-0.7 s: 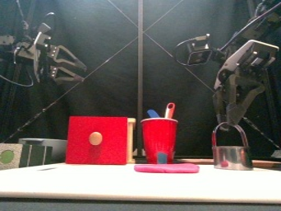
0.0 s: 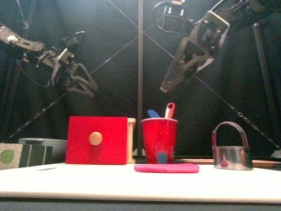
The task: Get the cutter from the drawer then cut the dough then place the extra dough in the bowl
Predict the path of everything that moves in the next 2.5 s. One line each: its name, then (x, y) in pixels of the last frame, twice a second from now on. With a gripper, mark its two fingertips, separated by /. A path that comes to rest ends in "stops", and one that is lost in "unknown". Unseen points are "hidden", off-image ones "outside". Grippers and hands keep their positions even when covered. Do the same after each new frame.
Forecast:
left gripper: (97, 89)/(93, 96) (101, 91)/(99, 93) (107, 103)/(108, 105) (111, 118)/(117, 117) (111, 123)/(120, 122) (110, 124)/(120, 123)
right gripper: (161, 89)/(166, 92) (116, 101)/(121, 106) (96, 115)/(100, 119) (85, 133)/(89, 137) (83, 142)/(87, 146) (84, 145)/(87, 148)

